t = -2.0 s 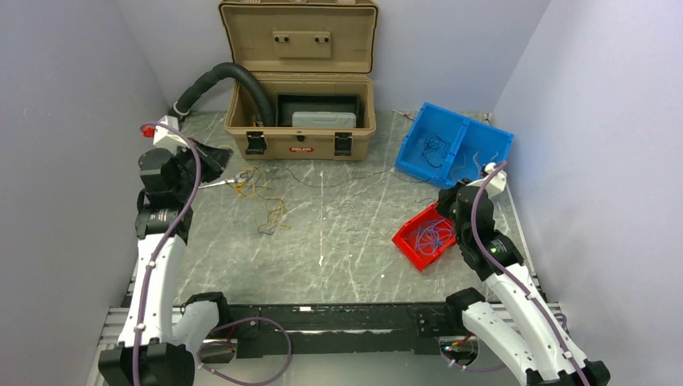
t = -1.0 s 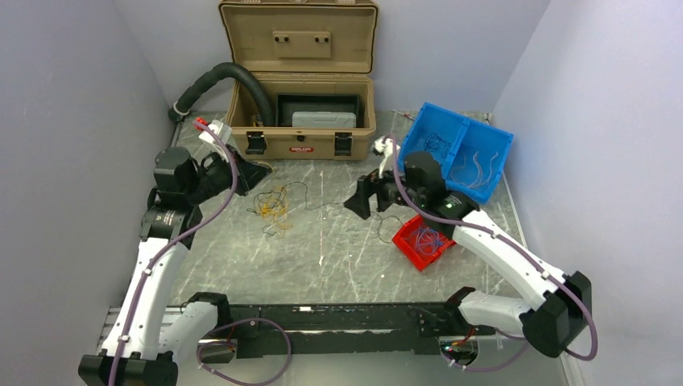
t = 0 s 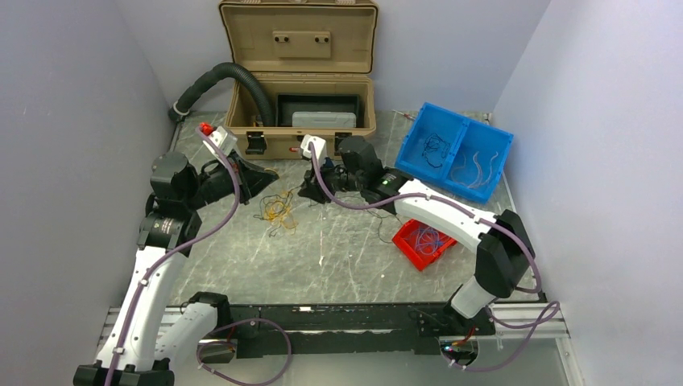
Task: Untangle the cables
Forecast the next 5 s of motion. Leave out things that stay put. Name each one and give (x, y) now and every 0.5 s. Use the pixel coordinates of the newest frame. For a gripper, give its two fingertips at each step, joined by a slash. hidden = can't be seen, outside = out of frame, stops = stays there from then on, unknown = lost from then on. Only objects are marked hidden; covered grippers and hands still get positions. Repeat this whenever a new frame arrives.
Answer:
yellow cable: (279, 208) (295, 178) (250, 198) (259, 206) stops
long thin black cable: (349, 208) (366, 199) (391, 196) (389, 192) (424, 66) (417, 117) (413, 132) (410, 144) (407, 157) stops
short thin black cable: (273, 208) (300, 194) (244, 208) (253, 214) stops
robot's left gripper: (278, 174)/(278, 174) (247, 168)/(247, 168) (219, 167)/(219, 167) (245, 164)/(245, 164) (249, 164)/(249, 164) stops
robot's right gripper: (298, 193)/(300, 187) (390, 153)/(391, 153) (422, 165)/(422, 165) (380, 147)/(380, 147) (447, 44)/(447, 44) (456, 72)/(456, 72) (449, 117)/(449, 117) (445, 158)/(446, 158) (447, 144)/(448, 144) (416, 131)/(437, 136) (373, 159)/(391, 156)

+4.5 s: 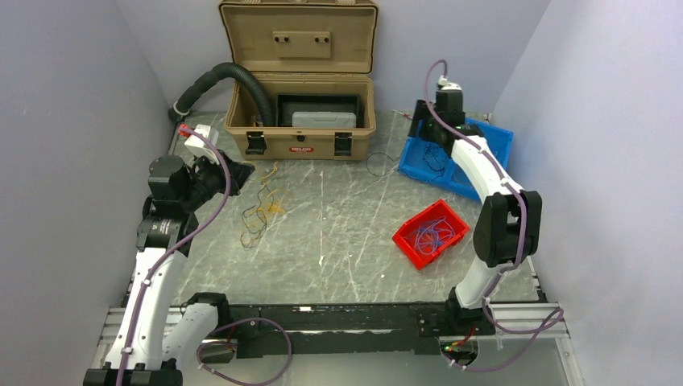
robot's right gripper: (411, 131)/(432, 135) (372, 162)/(390, 157) (367, 171)/(381, 164) (366, 169)/(377, 164) (368, 172)/(379, 166) (381, 177)/(393, 174) (383, 178)/(388, 177) (381, 172)/(390, 170) (375, 165)/(389, 162) (372, 176)/(385, 174) (375, 181)/(378, 181)

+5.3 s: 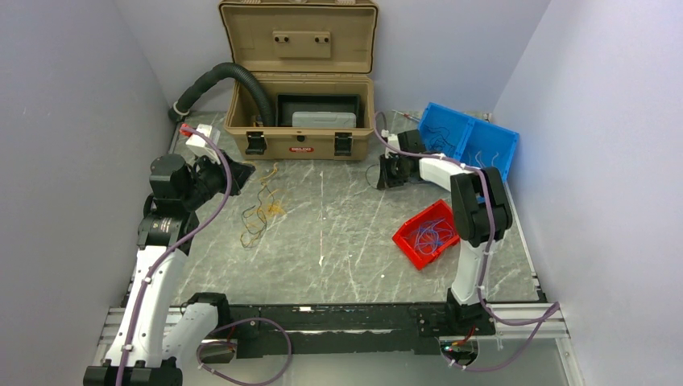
long thin black cable: (407, 157) (407, 157) (407, 157) (407, 157) (409, 156) (419, 154) (424, 154) (424, 154) (426, 153) (432, 151) (438, 149)
robot's right gripper: (378, 187)/(378, 187) (380, 170)/(393, 169) (376, 181)/(394, 192) (379, 178)/(391, 194) (381, 183)/(381, 184) (404, 158)/(404, 159) (420, 145)/(420, 146) (403, 148)/(403, 148) (405, 141)/(405, 141) (440, 128)/(440, 128) (469, 131)/(469, 131)

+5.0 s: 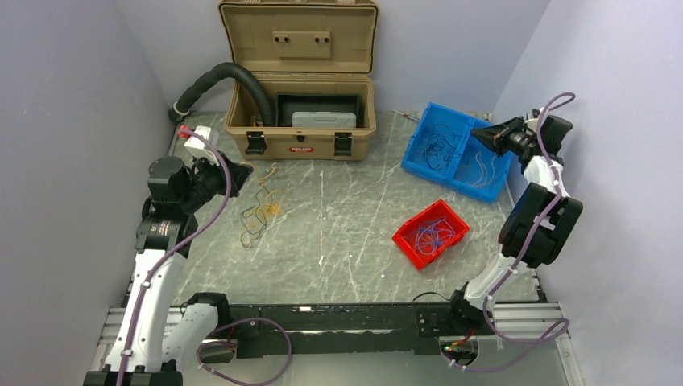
yellow cable: (261, 206) (261, 206) (261, 206) (261, 206) (261, 206) (261, 206) (261, 206) (263, 208) (276, 212) (328, 205) (343, 230)
long thin black cable: (439, 149) (439, 149) (439, 149) (439, 149) (436, 152) (433, 155) (417, 162) stops
short thin black cable: (254, 214) (254, 214) (254, 214) (254, 214) (254, 214) (254, 214) (254, 214) (256, 215) (270, 219) (321, 214) (338, 233)
blue two-compartment bin: (461, 152) (461, 152) (461, 152) (461, 152) (461, 152) (461, 152) (445, 158) stops
robot's left gripper: (252, 167)/(252, 167) (252, 167)/(252, 167) (252, 167)/(252, 167) (252, 167)/(252, 167) (252, 167)/(252, 167) (252, 167)/(252, 167) (252, 167)/(252, 167) (254, 168)/(254, 168) (281, 174)/(281, 174) (323, 157)/(323, 157) (309, 198)/(309, 198)
robot's right gripper: (471, 131)/(471, 131) (481, 134)/(481, 134) (481, 127)/(481, 127) (466, 116)/(466, 116) (433, 138)/(433, 138) (419, 156)/(419, 156) (398, 176)/(399, 176) (403, 146)/(420, 151) (399, 145)/(422, 147) (390, 161)/(411, 160) (351, 203)/(364, 193)

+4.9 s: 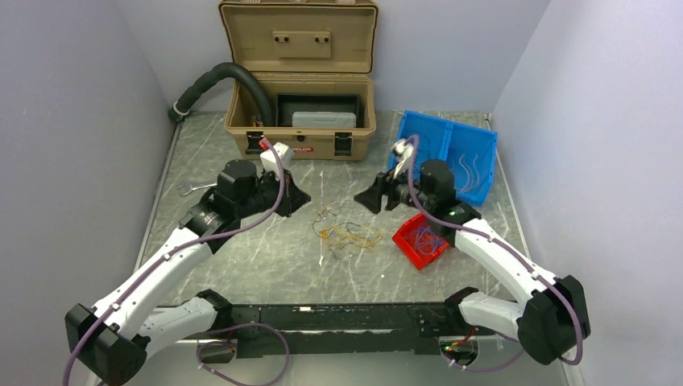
yellow cable: (344, 230) (337, 230) (337, 231) (327, 212) (270, 197) (233, 198) (241, 199) (249, 199) stops
short thin black cable: (339, 232) (329, 235) (330, 236) (338, 235) (378, 194) (424, 162) (434, 129) (443, 100) (443, 95) (440, 101) (430, 124)
robot's left gripper: (310, 197)/(310, 197) (308, 191)/(308, 191) (308, 191)/(308, 191) (271, 178)/(271, 178) (192, 187)/(192, 187) (217, 184)/(217, 184) (236, 179)/(236, 179) (240, 180)/(240, 180) (244, 181)/(244, 181) stops
robot's right gripper: (354, 197)/(368, 188) (330, 230)/(341, 216) (325, 219)/(332, 210) (343, 198)/(343, 198) (455, 166)/(456, 166) (467, 132)/(468, 132) (482, 72)/(482, 72) (475, 81)/(475, 81) (476, 58)/(476, 58) (479, 48)/(479, 48) (444, 127)/(444, 128)

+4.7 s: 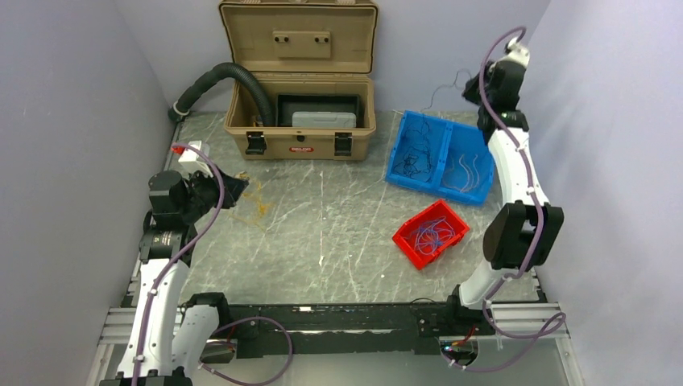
yellow cable: (253, 199) (255, 201) (260, 203) (276, 202) (281, 203) (281, 224) (272, 217) (267, 216) (269, 218) (304, 184) (397, 129)
short thin black cable: (437, 110) (424, 136) (414, 157) stops
robot's left gripper: (247, 181)/(247, 181) (248, 181)/(248, 181) (259, 185)/(259, 185) (291, 168)/(291, 168) (284, 200)/(284, 200) (240, 201)/(271, 194) (236, 204)/(263, 192) (230, 199)/(255, 184) (225, 198)/(251, 184) (228, 197)/(255, 185) (243, 190)/(268, 182)
robot's right gripper: (468, 83)/(469, 83) (435, 141)/(435, 141) (424, 166)/(428, 167) (411, 131)/(441, 136) (362, 186)/(387, 180) (328, 207)/(351, 198) (292, 235)/(318, 227) (272, 225)/(298, 215) (282, 225)/(282, 224) (319, 188)/(320, 188) (406, 104)/(407, 105)

